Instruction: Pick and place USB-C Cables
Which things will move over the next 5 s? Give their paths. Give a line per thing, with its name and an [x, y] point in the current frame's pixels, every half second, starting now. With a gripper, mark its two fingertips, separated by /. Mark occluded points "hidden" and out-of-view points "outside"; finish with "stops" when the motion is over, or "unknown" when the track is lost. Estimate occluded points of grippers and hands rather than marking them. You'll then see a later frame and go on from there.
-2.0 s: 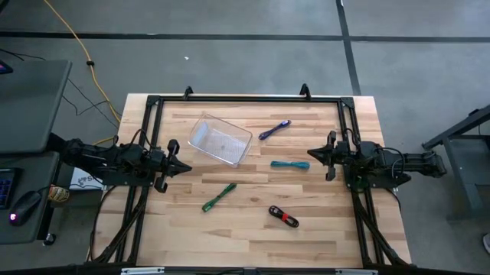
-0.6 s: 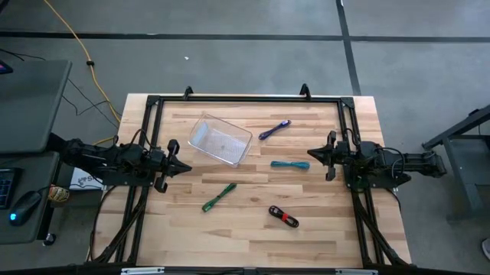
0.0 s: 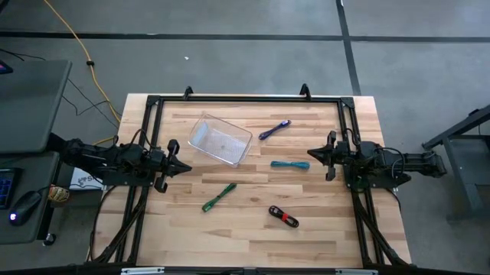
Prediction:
robot's right gripper: [307, 152]/[307, 152] [307, 152]/[307, 152] [307, 152]/[307, 152] [311, 146]/[311, 146] [317, 131]/[317, 126] [304, 117]/[309, 106] [300, 118]/[306, 106] [287, 150]/[292, 138] [287, 166]/[290, 154] [289, 170]/[291, 159] [290, 170]/[292, 159]

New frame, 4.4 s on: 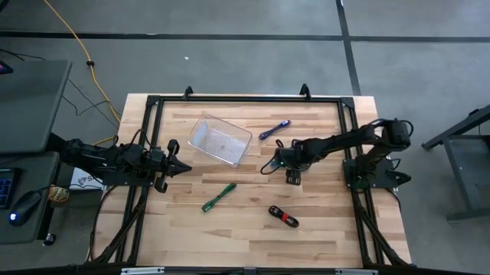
teal bundled cable: [290, 164] [290, 165] [290, 165] [290, 166] [288, 164] [285, 162] [283, 160] [279, 147] stops
robot's right gripper: [289, 171]/[291, 160] [290, 170]/[292, 159] [290, 169]/[291, 160] [291, 167]/[291, 164] [291, 166]/[291, 165] [290, 162]/[291, 162] [281, 162]/[281, 161] [277, 147]/[277, 146] stops

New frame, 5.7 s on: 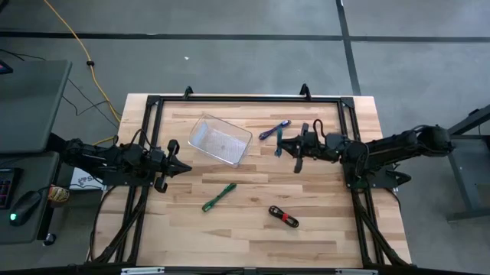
teal bundled cable: [279, 142] [245, 131] [223, 133] [227, 134] [238, 139] [248, 144] [245, 142] [241, 137] [244, 130] [245, 129] [243, 135]
clear plastic bin: [220, 140] [220, 140] [220, 140] [220, 140] [232, 136] [245, 133] stops
robot's right gripper: [276, 143]/[276, 142] [244, 131]/[244, 130] [221, 133]/[221, 133] [226, 136]/[226, 136] [240, 142]/[240, 142] [251, 147]/[251, 147] [245, 145]/[245, 145] [242, 135]/[242, 134] [243, 131]/[243, 130] stops

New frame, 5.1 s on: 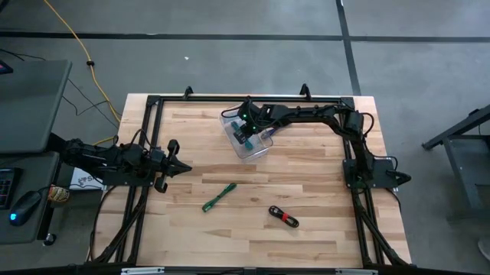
robot's left gripper: [191, 170]/[191, 170] [191, 170]/[191, 170] [191, 170]/[191, 170] [191, 170]/[191, 170] [191, 169]/[191, 169] [190, 168]/[190, 168] [189, 166]/[189, 166] [188, 166]/[188, 166] [188, 164]/[188, 164] [188, 155]/[188, 157] [203, 154]/[202, 163]
robot's right gripper: [242, 132]/[245, 129] [244, 125]/[246, 122] [271, 132]/[273, 128] [286, 127]/[287, 123] stops

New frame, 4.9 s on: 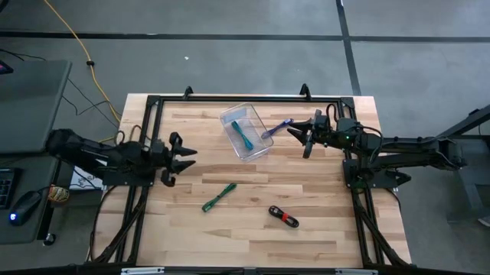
green bundled cable: [219, 197] [219, 197] [219, 197] [219, 197] [219, 197] [218, 196] [219, 191] [219, 177] [218, 156] [218, 148] [218, 148]
robot's left gripper: [197, 153]/[196, 161] [220, 168]/[221, 177] [217, 189]/[220, 197] [218, 192]/[222, 199] [218, 191]/[222, 199] [217, 193]/[218, 195] [216, 195]/[217, 195] [222, 166]/[223, 166] [220, 146]/[220, 146] stops

